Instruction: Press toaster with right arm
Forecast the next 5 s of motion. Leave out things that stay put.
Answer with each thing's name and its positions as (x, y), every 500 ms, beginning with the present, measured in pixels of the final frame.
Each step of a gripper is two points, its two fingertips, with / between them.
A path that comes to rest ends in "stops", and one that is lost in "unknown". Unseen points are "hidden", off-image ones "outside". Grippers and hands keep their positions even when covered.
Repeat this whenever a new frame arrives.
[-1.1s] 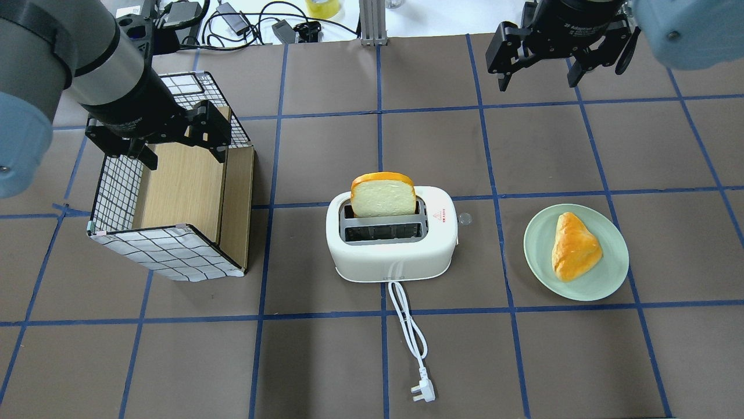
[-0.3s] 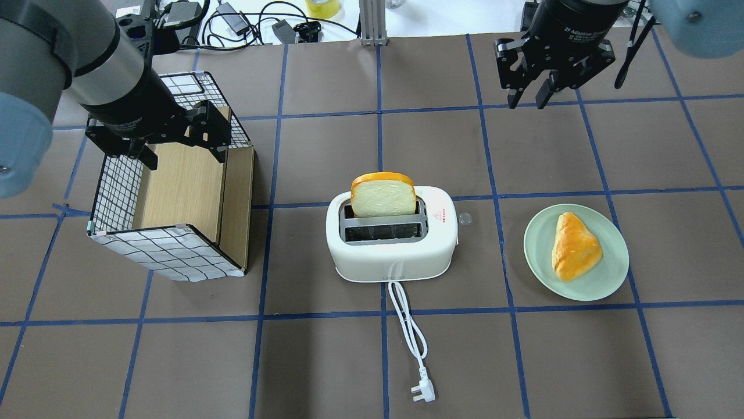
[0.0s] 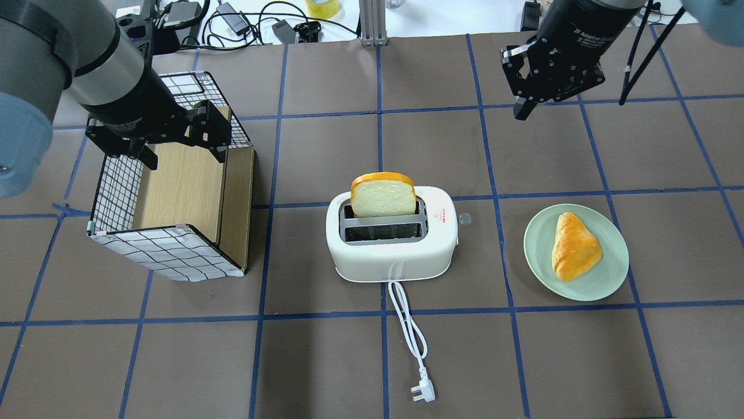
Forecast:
robot's right gripper: (516, 118)/(520, 119) (497, 146)/(497, 146) (481, 171)/(481, 171) (470, 198)/(471, 198) (467, 215)/(467, 215) (466, 220)/(466, 220) (464, 224)/(464, 224) (463, 227)/(463, 227) (462, 233)/(462, 233) (462, 233)/(462, 233) (476, 215)/(476, 215)

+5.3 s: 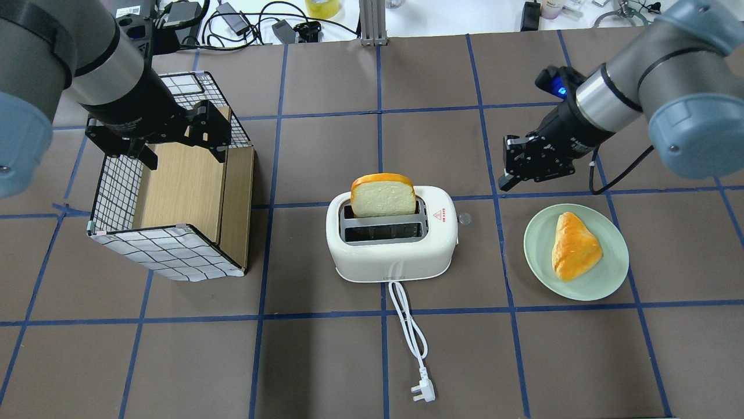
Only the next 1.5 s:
robot's right gripper: (503, 187)/(503, 187) (559, 133)/(559, 133) (551, 126)/(552, 126) (534, 108)/(549, 108)

